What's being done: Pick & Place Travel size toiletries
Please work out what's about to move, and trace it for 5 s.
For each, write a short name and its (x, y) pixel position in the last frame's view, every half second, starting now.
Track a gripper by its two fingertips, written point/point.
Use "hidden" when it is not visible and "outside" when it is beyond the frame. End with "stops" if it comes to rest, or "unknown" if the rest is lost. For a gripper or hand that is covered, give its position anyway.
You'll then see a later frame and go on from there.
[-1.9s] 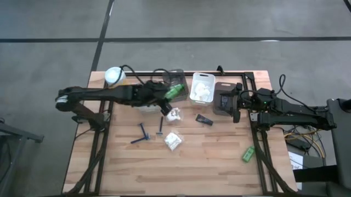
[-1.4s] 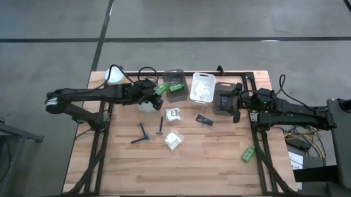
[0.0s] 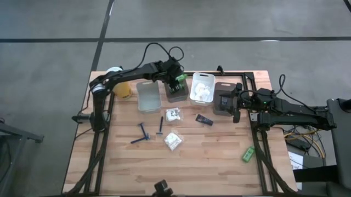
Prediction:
small green bottle: (180, 78) (179, 83) (178, 88) (176, 89) (176, 89) hidden (176, 89) stops
small green bottle: (177, 88) (176, 85) (175, 82) (173, 81) (173, 81) hidden (173, 81) stops
robot's left gripper: (176, 78)/(178, 82) (170, 82)/(172, 87) (170, 80)/(173, 86) (177, 70)/(181, 77) (189, 68)/(193, 76) (192, 86)/(195, 95) (190, 100)/(192, 109) (183, 101)/(186, 109) (170, 95)/(175, 103) stops
robot's right gripper: (218, 106)/(219, 96) (218, 106)/(219, 95) (218, 107)/(220, 94) (218, 107)/(219, 95) (218, 106)/(219, 95) (219, 102)/(219, 96) (221, 121)/(223, 114) (236, 139)/(237, 131) (251, 151)/(253, 141) (255, 160)/(258, 152) (251, 160)/(254, 153)

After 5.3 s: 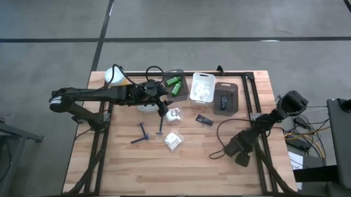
small green bottle: hidden hidden (203, 140) (192, 140) (177, 139) (176, 139) (176, 139) (176, 139) hidden hidden hidden
clear bag of cotton swabs: (173, 141) (173, 141) (173, 141) (171, 141) (163, 143) stops
robot's left gripper: (169, 93)/(173, 101) (169, 93)/(173, 101) (169, 93)/(173, 101) (168, 94)/(172, 102) (159, 91)/(163, 100) (160, 94)/(162, 103) (169, 107)/(170, 116) (181, 129)/(175, 137) (186, 136)/(178, 141) (181, 136)/(173, 141) (178, 137)/(170, 141)
robot's right gripper: (246, 157)/(248, 150) (234, 152)/(237, 145) (216, 144)/(217, 137) (196, 141)/(196, 134) (183, 140)/(182, 133) (195, 132)/(194, 125) (214, 127)/(212, 121) (227, 122)/(225, 117) (229, 120)/(228, 117) (227, 120)/(226, 118) (226, 122)/(225, 118)

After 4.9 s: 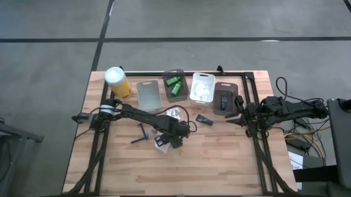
small green bottle: hidden hidden (182, 138) (187, 130) (190, 111) (186, 88) (181, 77) (179, 80) (177, 84) (175, 85) hidden
robot's left gripper: (178, 136)/(171, 141) (179, 137)/(174, 141) (180, 135)/(176, 139) (185, 126)/(183, 132) (190, 111)/(189, 117) (182, 82)/(183, 87) (177, 73)/(178, 78) (174, 81)/(175, 85) (173, 84)/(175, 89) (173, 82)/(175, 89) (179, 80)/(180, 88)

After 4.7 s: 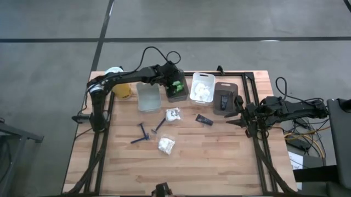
clear bag of cotton balls: (173, 115) (173, 115) (173, 115) (174, 115) (175, 114) (181, 111) (189, 108) (196, 104) (200, 97) (203, 90) (203, 90)
robot's left gripper: (175, 79)/(177, 87) (179, 87)/(180, 96) (176, 108)/(175, 117) (174, 112)/(173, 120) (175, 113)/(174, 121) (175, 117)/(175, 119) (181, 115)/(181, 116) (194, 107)/(193, 108) (198, 102)/(198, 103) (202, 93)/(202, 94) (205, 88)/(205, 91)

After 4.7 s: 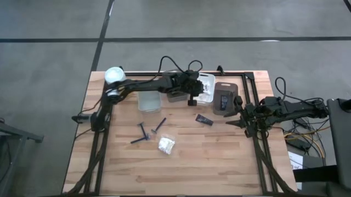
robot's left gripper: (204, 91)/(204, 91) (205, 87)/(205, 92) (202, 83)/(202, 93) (200, 90)/(199, 100) (192, 109)/(189, 119) (174, 131)/(171, 140) (161, 136)/(163, 144) (161, 140)/(165, 146) (160, 138)/(165, 145) (162, 138)/(163, 140) (163, 139)/(163, 139)

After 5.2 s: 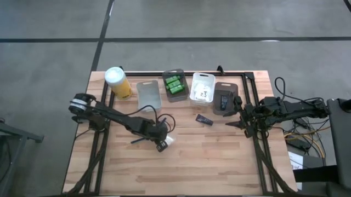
clear bag of cotton swabs: (167, 141) (178, 131) (187, 120) (188, 111) (184, 84) (188, 76) (196, 80) (203, 82) (206, 84) stops
robot's left gripper: (164, 139)/(164, 139) (175, 129)/(175, 129) (183, 116)/(183, 116) (184, 106)/(184, 106) (179, 74)/(180, 74) (183, 73)/(183, 73) (199, 79)/(199, 79) (205, 80)/(205, 80) (204, 80)/(204, 81) (201, 80)/(203, 85) (203, 77)/(206, 82)

